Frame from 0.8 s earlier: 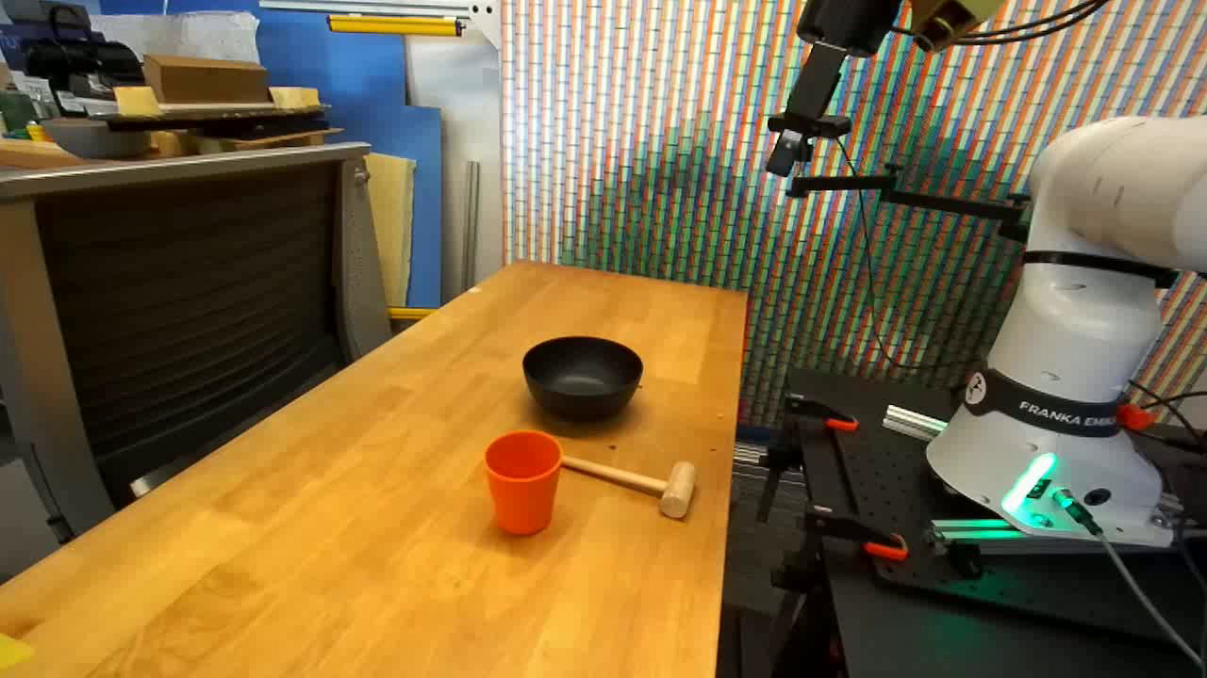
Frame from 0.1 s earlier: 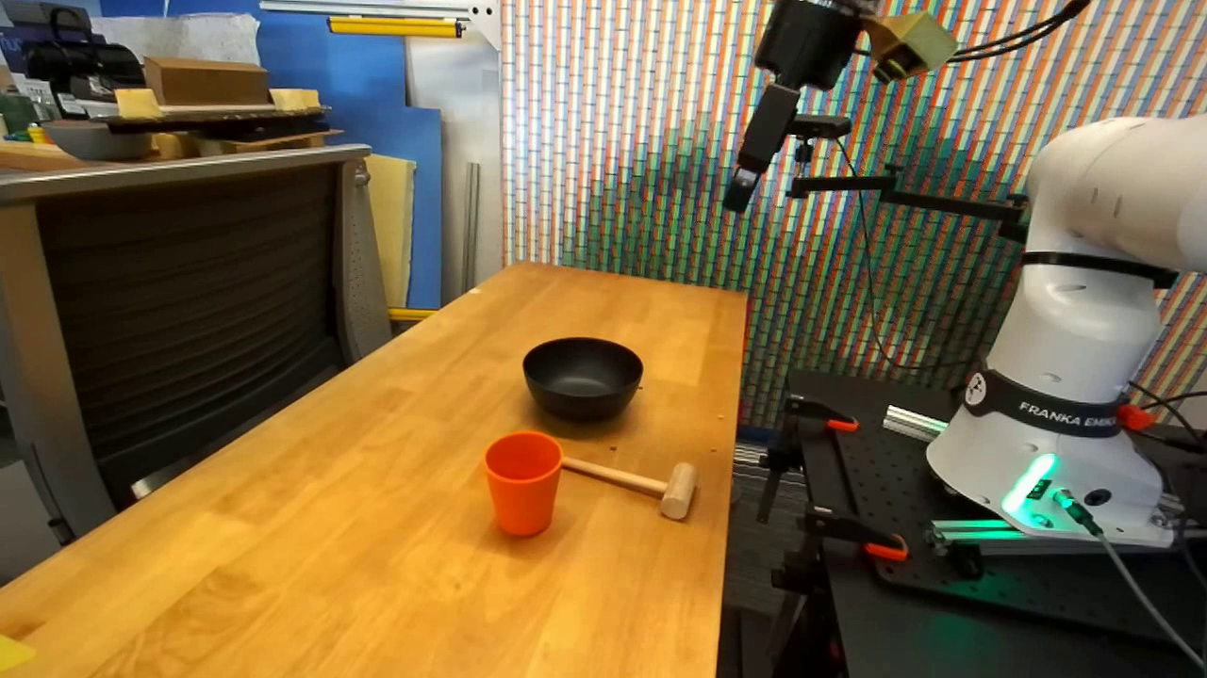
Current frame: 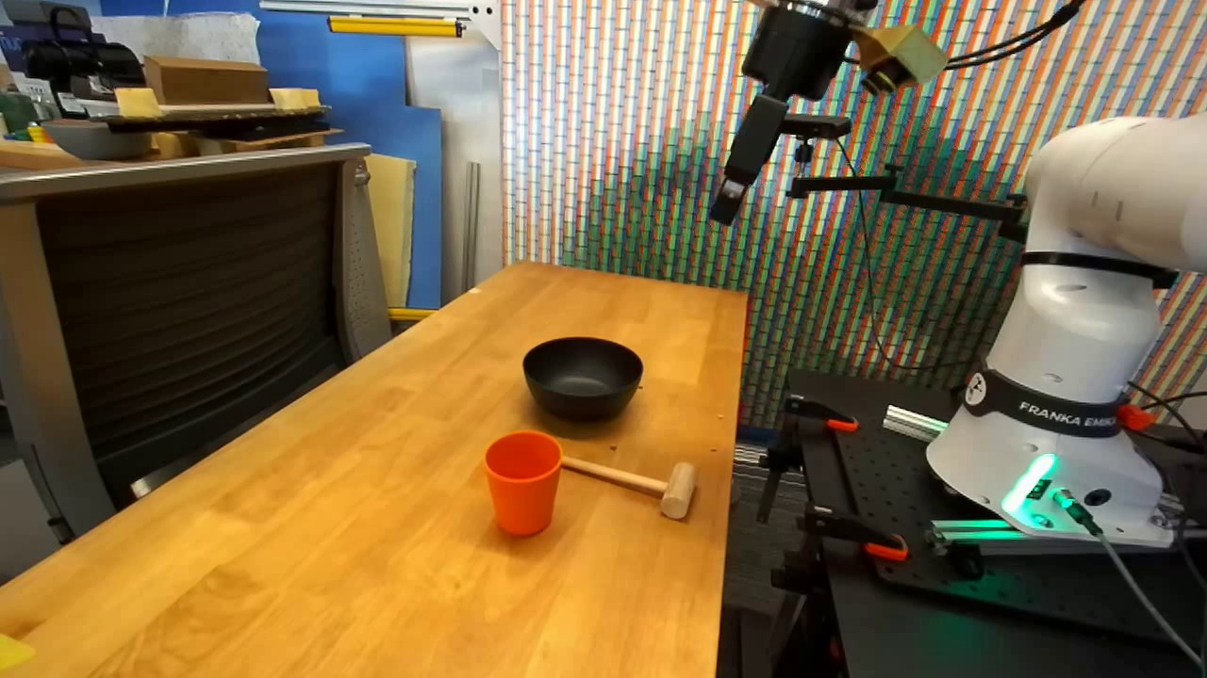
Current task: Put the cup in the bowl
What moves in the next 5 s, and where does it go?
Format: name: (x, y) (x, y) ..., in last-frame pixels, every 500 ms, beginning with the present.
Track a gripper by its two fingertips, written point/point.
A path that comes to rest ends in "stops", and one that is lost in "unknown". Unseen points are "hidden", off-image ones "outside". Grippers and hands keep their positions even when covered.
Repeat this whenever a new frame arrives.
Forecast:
orange plastic cup: (522, 482) (522, 482) (522, 482) (522, 482) (523, 487) (525, 474) (536, 338) (592, 289) (603, 349) (580, 375) (579, 375)
gripper: (725, 204)/(718, 221) (644, 325)/(636, 367) (574, 379)/(563, 432) (521, 405)/(504, 462) (537, 456)/(529, 489) (527, 490)/(527, 493) (535, 322)/(534, 324) (614, 279)/(612, 281) (619, 358)/(617, 359) (602, 373)/(589, 384) (586, 325)/(554, 357)

